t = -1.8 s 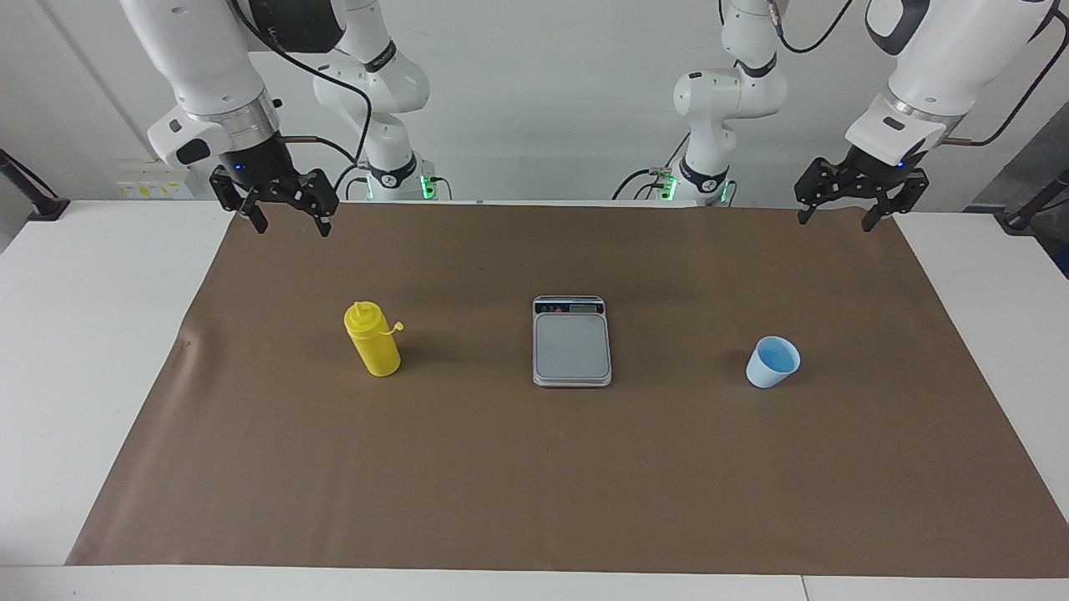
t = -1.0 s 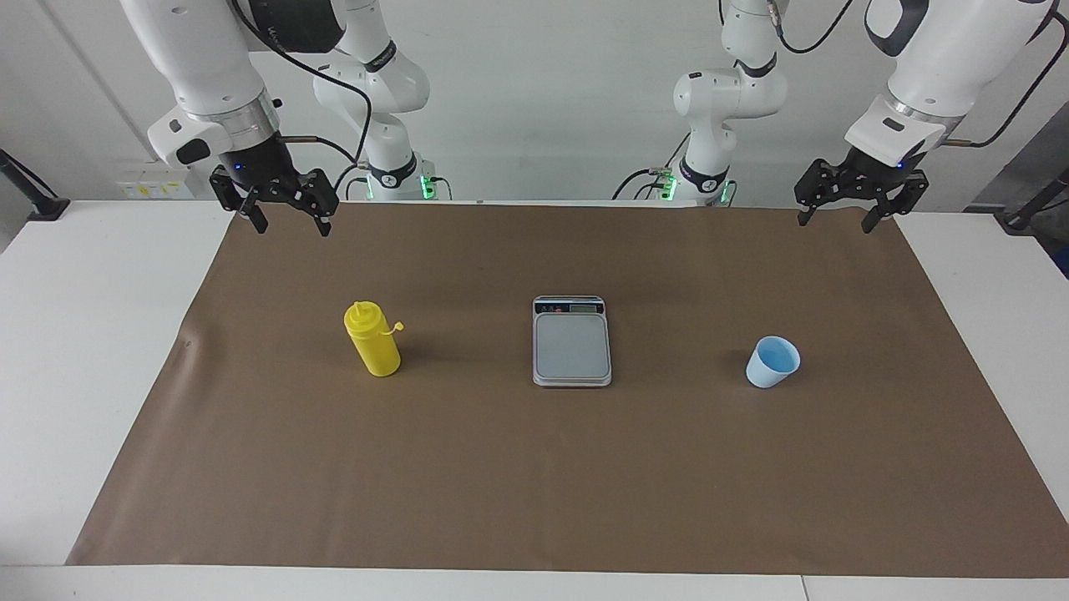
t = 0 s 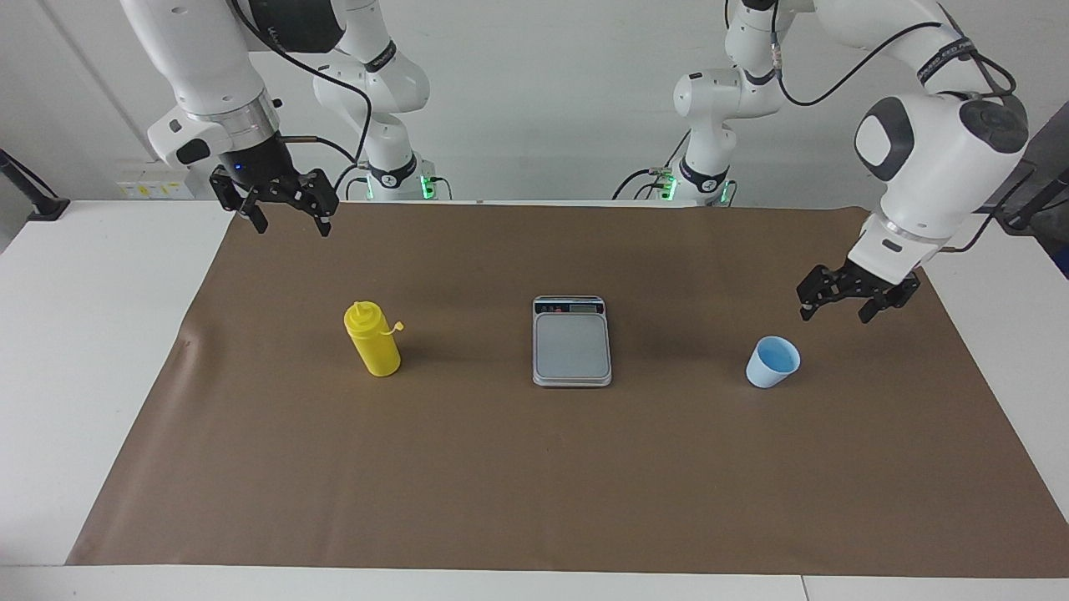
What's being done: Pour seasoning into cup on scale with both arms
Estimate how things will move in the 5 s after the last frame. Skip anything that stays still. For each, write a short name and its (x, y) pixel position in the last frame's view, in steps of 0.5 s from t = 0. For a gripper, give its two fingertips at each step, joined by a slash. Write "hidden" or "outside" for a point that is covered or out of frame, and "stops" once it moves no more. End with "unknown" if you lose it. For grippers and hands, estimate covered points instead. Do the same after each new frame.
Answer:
light blue cup: (772, 361) (772, 361) (772, 361) (774, 360) (779, 347) (731, 336) (654, 340) (596, 339) (576, 337) stops
robot's left gripper: (809, 315)/(864, 317) (795, 353)/(842, 350) (778, 361)/(822, 356) (786, 365)/(797, 364) (804, 355)/(806, 355) (748, 337)/(750, 337) (660, 336)/(662, 336) (602, 340)/(604, 339) (590, 336)/(592, 336) (592, 338)/(594, 337) (584, 341)/(606, 335)

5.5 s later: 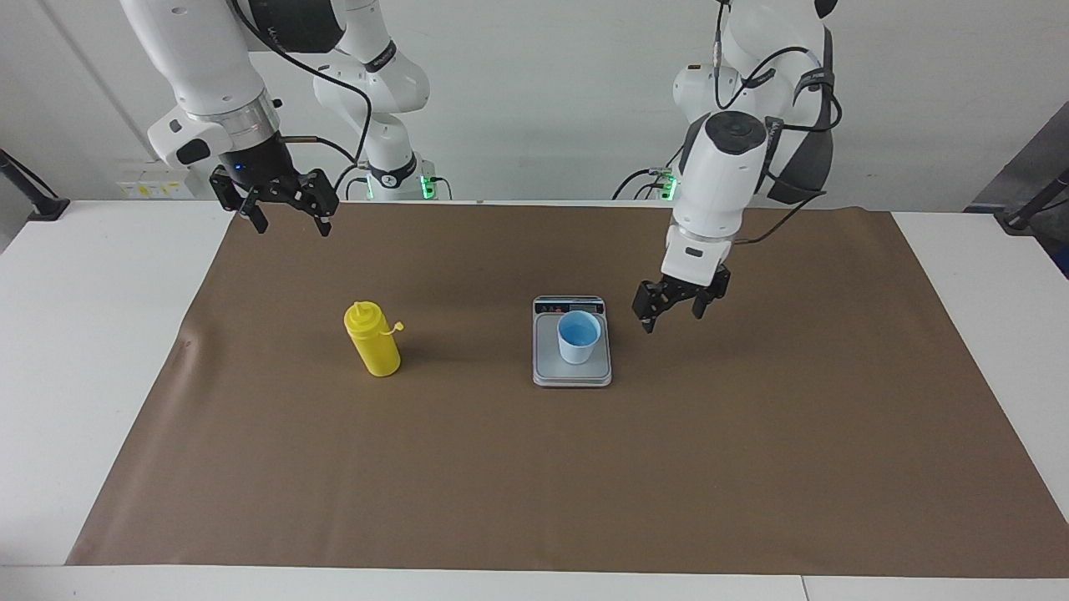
yellow squeeze bottle: (372, 339) (372, 339) (372, 339) (372, 339) (372, 339) (372, 339) (372, 339) (376, 340) (378, 343) (381, 350) (400, 351)
robot's left gripper: (648, 330)/(693, 316) (729, 304)/(781, 297) (767, 287)/(822, 289) (796, 256)/(854, 261) (808, 252)/(866, 256) (816, 239)/(876, 242) (814, 240)/(873, 244) (813, 240)/(872, 244) (818, 241)/(876, 243) (811, 241)/(868, 242) (810, 242)/(867, 243)
robot's right gripper: (265, 229)/(324, 232) (263, 228)/(322, 232) (243, 228)/(300, 234) (279, 267)/(334, 254) (291, 290)/(334, 258) (310, 330)/(343, 292) (334, 342)/(361, 303) (365, 358)/(388, 318) (373, 365)/(396, 325) (375, 369)/(390, 345) (399, 367)/(414, 344)

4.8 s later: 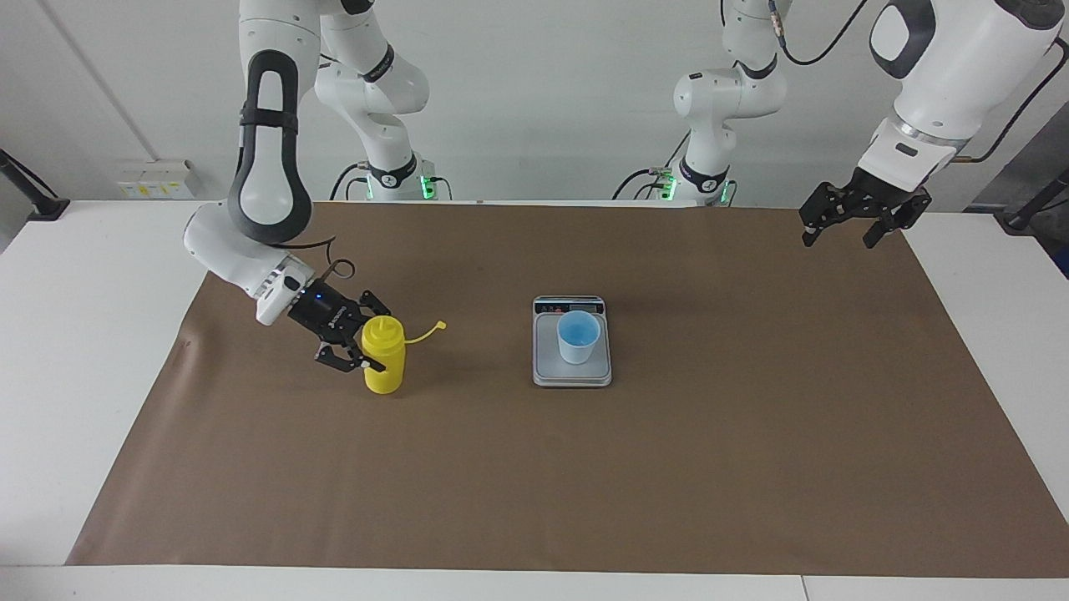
yellow squeeze bottle: (384, 354) (416, 347) (444, 337) (470, 337) (489, 345) (502, 346) (504, 343) (510, 341) (511, 341) (500, 327) (469, 306)
robot's right gripper: (383, 370)/(398, 347) (416, 365)/(431, 341) (442, 355)/(457, 334) (473, 355)/(485, 337) (496, 362)/(500, 347) (515, 363)/(509, 350) (515, 357)/(505, 345) (524, 355)/(511, 344) (523, 355)/(511, 344) (514, 344)/(506, 333) (477, 323)/(480, 310)

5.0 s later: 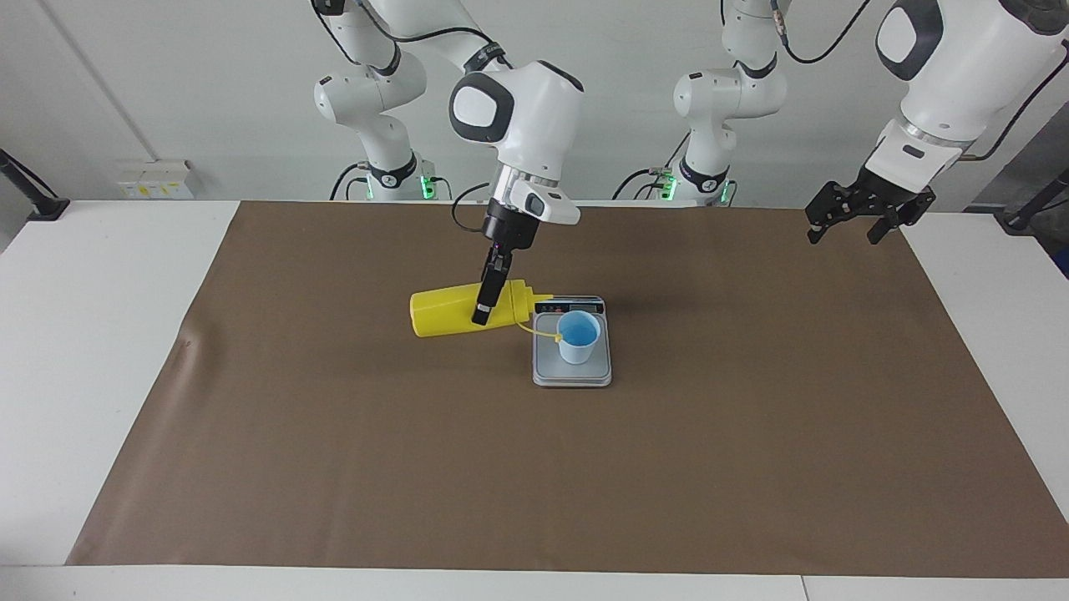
yellow squeeze bottle: (471, 307) (440, 295) (398, 307) (357, 312) (329, 325) (345, 342) (353, 347) stops
robot's right gripper: (478, 324)/(481, 311) (444, 314)/(459, 296) (398, 324)/(418, 302) (356, 331)/(377, 307) (325, 341)/(343, 318) (346, 356)/(363, 335) (348, 364)/(372, 334) (330, 361)/(360, 324) (301, 334)/(326, 295) (280, 310)/(316, 272) (285, 283)/(336, 257)

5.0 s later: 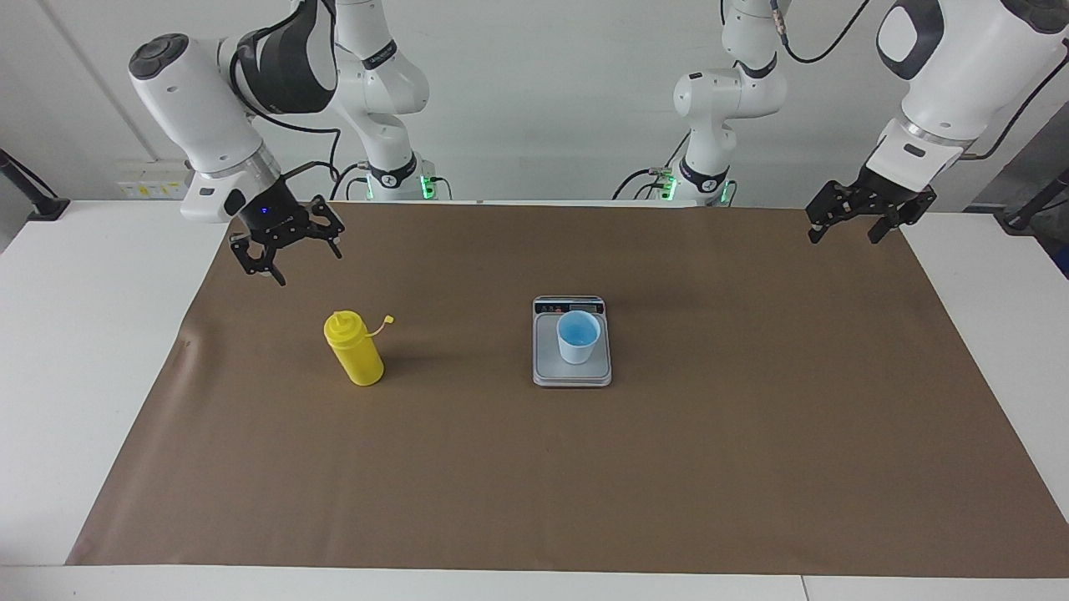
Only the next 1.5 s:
robot's right gripper: (284, 281)/(336, 257) (271, 261)/(332, 251) (267, 233)/(328, 232) (281, 223)/(340, 225)

